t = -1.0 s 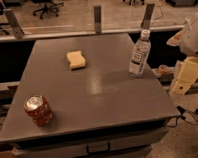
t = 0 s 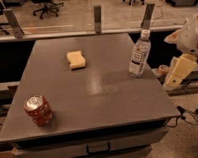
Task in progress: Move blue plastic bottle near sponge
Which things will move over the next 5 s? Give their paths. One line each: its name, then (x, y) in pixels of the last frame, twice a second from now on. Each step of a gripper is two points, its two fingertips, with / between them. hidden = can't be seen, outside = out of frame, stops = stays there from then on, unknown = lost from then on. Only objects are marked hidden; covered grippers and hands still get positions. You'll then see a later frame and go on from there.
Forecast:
clear plastic bottle: (140, 56) (140, 56) (140, 56) (140, 56) (139, 54) (141, 48) (146, 35) (140, 37) (126, 40) (109, 40) (105, 40)
robot gripper with yellow fingers: (167, 88)/(165, 40) (158, 79)/(160, 37) (148, 73)/(153, 36) (140, 70)/(148, 42) (136, 64)/(143, 48) (136, 56)/(142, 47) (141, 45)/(147, 34) (135, 47)/(142, 35) (121, 50)/(127, 38) (105, 50)/(111, 38) (100, 49)/(106, 38)

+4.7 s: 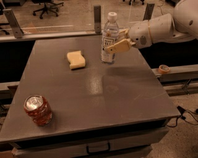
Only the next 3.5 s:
clear plastic bottle: (110, 40) (102, 40) (98, 42) (96, 45) (93, 46) (91, 47) stops
robot gripper with yellow fingers: (105, 50)/(112, 38) (97, 49)/(103, 38) (93, 50)/(99, 40) (91, 52)/(97, 42) (89, 53)/(95, 44) (86, 56)/(93, 43) (89, 60)/(105, 38) (110, 52)/(127, 26)

